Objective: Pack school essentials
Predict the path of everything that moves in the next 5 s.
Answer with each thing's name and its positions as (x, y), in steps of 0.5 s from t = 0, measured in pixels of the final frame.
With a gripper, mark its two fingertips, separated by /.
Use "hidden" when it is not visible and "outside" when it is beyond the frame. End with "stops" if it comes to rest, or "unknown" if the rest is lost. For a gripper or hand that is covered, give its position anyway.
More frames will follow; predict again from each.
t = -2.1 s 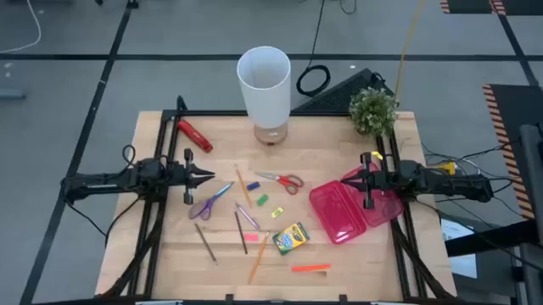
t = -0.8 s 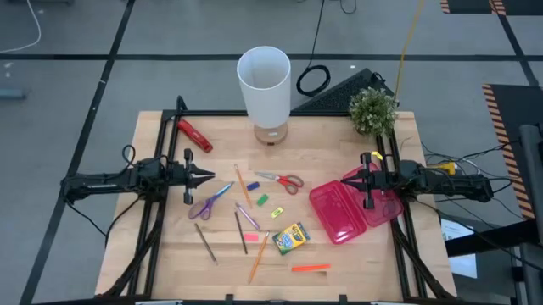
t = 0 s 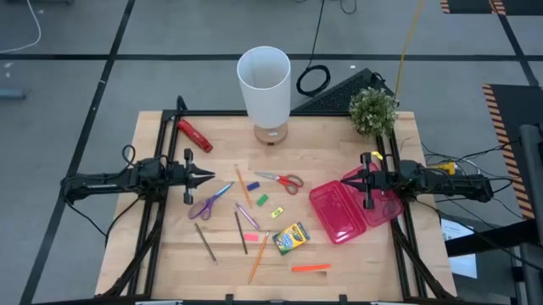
robot's left gripper: (215, 175)/(215, 177) (215, 175)/(215, 177) (215, 175)/(215, 177) (215, 174)/(215, 177) (215, 174)/(215, 176) (208, 170)/(208, 170) (204, 164)/(204, 164) (204, 172)/(204, 172) (206, 168)/(206, 168) (210, 174)/(210, 175) (213, 208)/(213, 209)
robot's right gripper: (340, 182)/(340, 182) (340, 182)/(340, 182) (340, 182)/(340, 182) (340, 182)/(340, 182) (340, 182)/(340, 182) (340, 182)/(340, 182) (340, 182)/(340, 182) (340, 182)/(340, 182) (344, 176)/(344, 176) (338, 169)/(338, 169) (330, 177)/(330, 177)

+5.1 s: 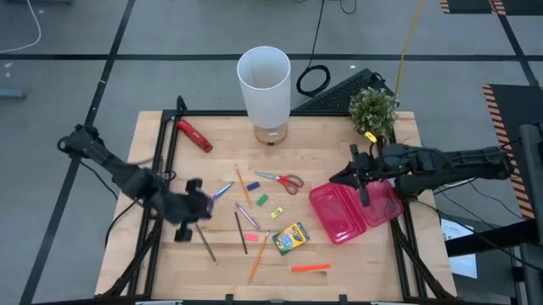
gray pencil: (205, 244) (205, 244) hidden hidden hidden hidden hidden (198, 282) stops
robot's left gripper: (211, 217)/(211, 218) (208, 239)/(204, 249) (207, 235)/(199, 245) (206, 231)/(198, 239) (202, 236)/(201, 237) (206, 235)/(205, 235) (214, 227)/(214, 227) (199, 263)/(199, 264) (201, 285)/(199, 295) (189, 279)/(187, 288) (184, 280)/(184, 283)
robot's right gripper: (329, 180)/(329, 180) (330, 185)/(330, 185) (330, 184)/(330, 184) (330, 184)/(330, 184) (330, 184)/(330, 184) (325, 178)/(325, 178) (306, 180)/(306, 180) (301, 187)/(301, 187) stops

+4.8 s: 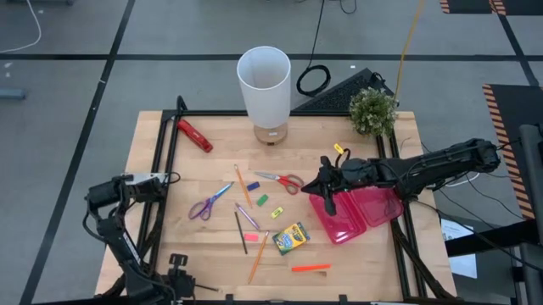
gray pencil: (198, 286) (198, 284) (202, 276) (212, 267) (221, 247) (234, 230) (250, 214) (259, 204) (266, 202) (273, 201) (280, 201)
robot's left gripper: (185, 280)/(183, 286) (185, 279)/(184, 281) (189, 273)/(188, 275) (198, 262)/(198, 264) (208, 240)/(207, 242) (220, 223)/(219, 225) (239, 204)/(238, 206) (252, 195)/(251, 196) (260, 190)/(259, 192) stops
robot's right gripper: (301, 189)/(301, 189) (301, 189)/(301, 189) (299, 188)/(299, 188) (292, 194)/(292, 194) (274, 212)/(274, 211) (272, 216)/(272, 209) (272, 218)/(272, 207) (270, 212)/(271, 202) (269, 211)/(270, 201) (270, 205)/(270, 204) (278, 203)/(278, 202)

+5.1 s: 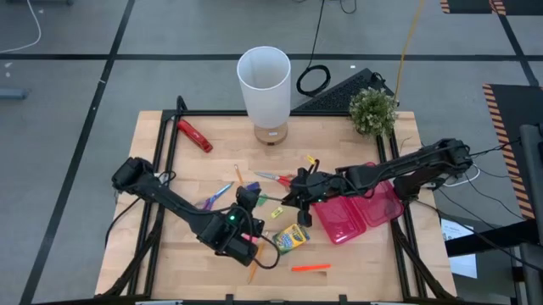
gray pencil: (282, 201) (297, 196) (314, 195) (334, 211) (334, 213) (335, 213) hidden hidden hidden hidden hidden
robot's left gripper: (260, 188)/(258, 195) (248, 178)/(249, 188) (246, 175)/(248, 184) (248, 191)/(249, 200) (246, 196)/(247, 205) (251, 198)/(252, 208) (250, 203)/(250, 213) (240, 208)/(240, 217) (230, 225)/(228, 234) (230, 223)/(227, 229) (230, 221)/(227, 226)
robot's right gripper: (282, 201)/(282, 200) (316, 190)/(317, 189) (328, 207)/(329, 206) (335, 214)/(336, 214) (334, 214)/(335, 214) (334, 214)/(337, 212) (333, 214)/(338, 211) (322, 211)/(326, 206) (312, 213)/(315, 207) stops

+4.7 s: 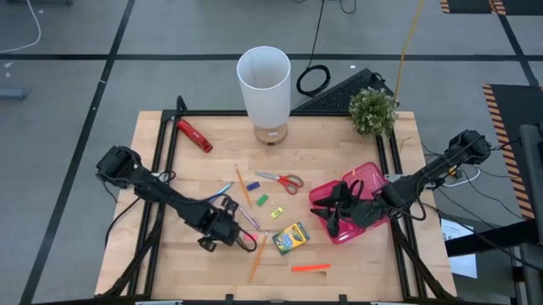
black pencil: (241, 232) (241, 232) (241, 232) (240, 232) (249, 235) (246, 245) (255, 246) (264, 248) (272, 249) (277, 247) (277, 247)
robot's left gripper: (230, 223)/(227, 228) (230, 222)/(227, 226) (229, 223)/(228, 224) (228, 226)/(227, 227) (237, 226)/(237, 227) (250, 214)/(250, 215) (247, 216)/(247, 217) (258, 244)/(257, 254) (269, 243)/(268, 256) (271, 242)/(270, 254) (269, 248)/(269, 250)
robot's right gripper: (311, 209)/(313, 203) (310, 210)/(312, 203) (310, 210)/(312, 203) (310, 210)/(312, 203) (310, 210)/(312, 203) (307, 209)/(309, 201) (299, 226)/(299, 218) stops

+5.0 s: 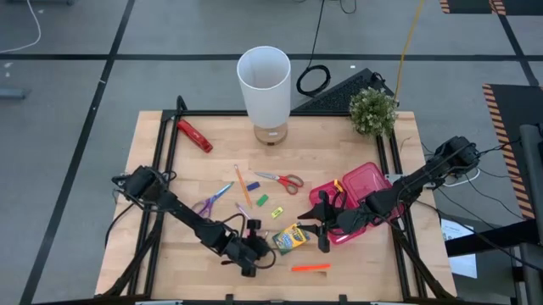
black pencil: (277, 247) (264, 229) (260, 223) (267, 229) (273, 234) (283, 227) (304, 213) hidden hidden hidden hidden
robot's left gripper: (269, 248)/(269, 250) (260, 229)/(260, 231) (267, 223)/(267, 225) (272, 234)/(272, 236) (275, 236)/(275, 237) (269, 217)/(269, 231) (249, 195)/(250, 211) (249, 191)/(250, 207) (249, 195)/(250, 210) stops
robot's right gripper: (297, 226)/(297, 218) (294, 224)/(294, 216) (280, 229)/(281, 217) (262, 239)/(263, 224) (261, 233)/(261, 228) (273, 223)/(273, 221) (307, 208)/(307, 207) (322, 212)/(322, 212) (342, 215)/(343, 214) (347, 216)/(348, 214) (346, 219)/(348, 218)

